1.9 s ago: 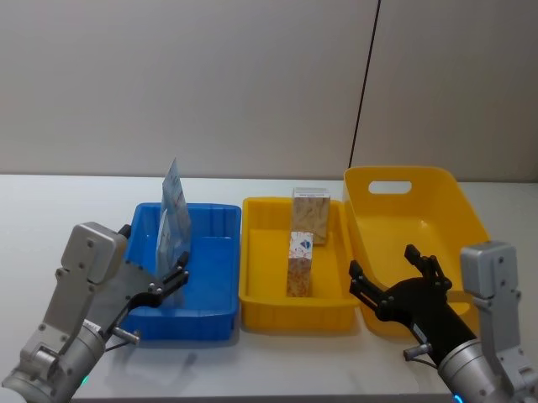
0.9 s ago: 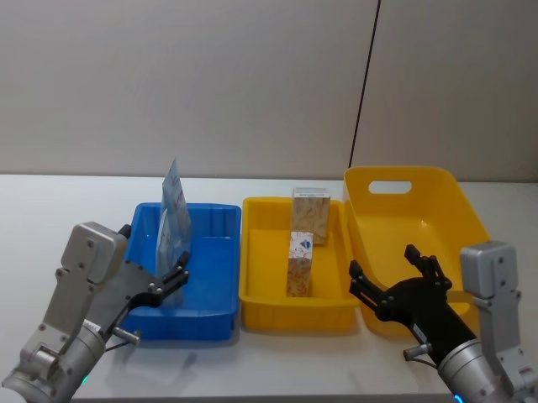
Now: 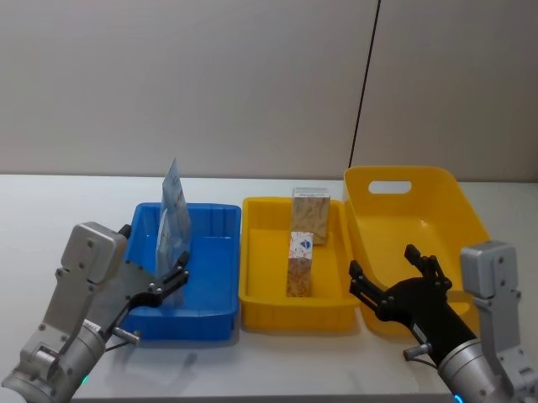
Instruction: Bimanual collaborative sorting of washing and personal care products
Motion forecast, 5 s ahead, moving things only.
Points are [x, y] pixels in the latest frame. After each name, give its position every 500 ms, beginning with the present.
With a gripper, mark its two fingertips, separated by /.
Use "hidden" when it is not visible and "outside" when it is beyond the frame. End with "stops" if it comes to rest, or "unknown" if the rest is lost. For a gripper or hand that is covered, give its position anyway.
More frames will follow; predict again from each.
light blue cosmetic tube: [168, 259] [168, 259] [168, 259] [168, 259] [168, 259] [168, 259] [168, 259] [168, 256] [168, 253] [181, 227] [208, 196]
robot's left gripper: [130, 229]/[184, 256] [130, 228]/[184, 255] [121, 239]/[175, 263] [131, 254]/[183, 277] [143, 262]/[192, 283] [138, 255]/[186, 272] [141, 251]/[188, 264] [153, 253]/[181, 260] [160, 252]/[175, 256] [176, 222]/[189, 226] [206, 184]/[220, 189]

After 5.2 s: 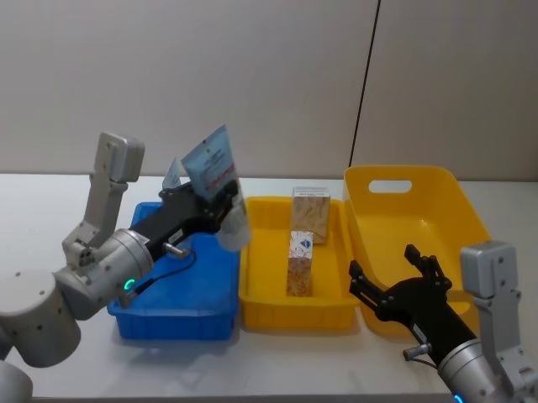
light blue cosmetic tube: [220, 186] [246, 199] [271, 212] [285, 220] [286, 221] [288, 222] [287, 222] [286, 222] [287, 222] [306, 218] [367, 196]
robot's left gripper: [221, 179]/[234, 185] [257, 187]/[268, 194] [285, 203]/[294, 212] [294, 210]/[302, 219] [296, 212]/[304, 222] [297, 212]/[305, 222] [297, 213]/[305, 223] [297, 213]/[305, 223] [296, 209]/[310, 226] [290, 202]/[316, 234] [289, 201]/[316, 235]
robot's right gripper: [352, 263]/[407, 247] [352, 263]/[407, 247] [343, 266]/[396, 248] [315, 275]/[364, 253] [294, 278]/[341, 250] [282, 273]/[329, 236] [263, 271]/[309, 232] [262, 264]/[294, 237] [264, 260]/[286, 241] [284, 250]/[304, 234] [341, 224]/[361, 212]

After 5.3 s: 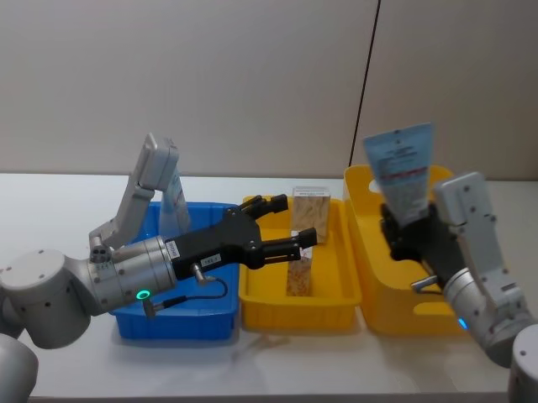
light blue cosmetic tube: [403, 183] [461, 183] [464, 196] [456, 207] [439, 250] [434, 242] stops
robot's left gripper: [289, 201]/[316, 235] [289, 201]/[316, 235] [289, 201]/[316, 235] [289, 201]/[316, 235] [289, 201]/[316, 235] [289, 201]/[316, 235] [289, 201]/[316, 235] [286, 203]/[314, 237] [260, 214]/[294, 247] [229, 222]/[269, 254] [195, 227]/[240, 257]
robot's right gripper: [384, 205]/[404, 196] [439, 204]/[460, 200] [442, 218]/[462, 216] [436, 220]/[458, 218] [421, 221]/[469, 218] [418, 222]/[471, 219] [416, 208]/[469, 205] [411, 181]/[464, 178] [394, 205]/[447, 198] [361, 250]/[415, 236] [352, 263]/[407, 246]

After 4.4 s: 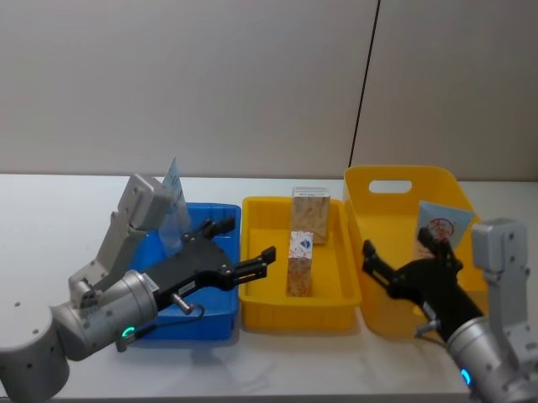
robot's left gripper: [236, 221]/[275, 253] [202, 226]/[246, 256] [166, 229]/[214, 257] [134, 229]/[187, 256] stops
robot's right gripper: [367, 242]/[421, 229] [352, 263]/[407, 246] [353, 263]/[407, 247] [346, 265]/[400, 249] [320, 265]/[373, 250] [301, 259]/[352, 247] [283, 260]/[333, 249] [274, 258]/[323, 248] [272, 254]/[320, 244] [272, 252]/[319, 242] [281, 248]/[309, 243]

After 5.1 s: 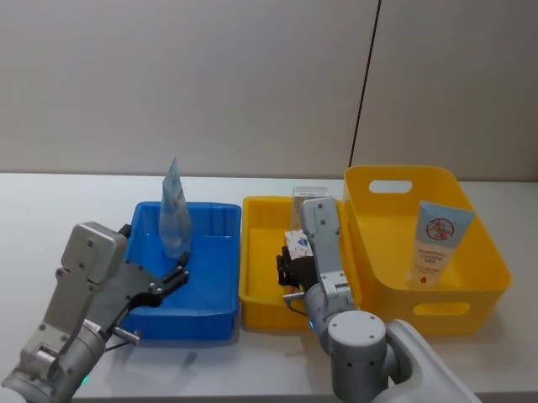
small white and orange patterned box: [298, 263] [296, 252] [304, 209] [338, 160] [388, 175] [427, 197] [423, 223] [421, 244] [421, 280] [416, 273] [418, 275]
robot's right gripper: [283, 248]/[307, 243] [286, 241]/[304, 238] [286, 200]/[305, 197] [328, 142]/[348, 142] [403, 142]/[425, 143] [424, 177]/[445, 177] [417, 204]/[438, 202] [415, 215]/[435, 213] [404, 219]/[444, 214] [396, 218]/[450, 211] [385, 197]/[439, 191]

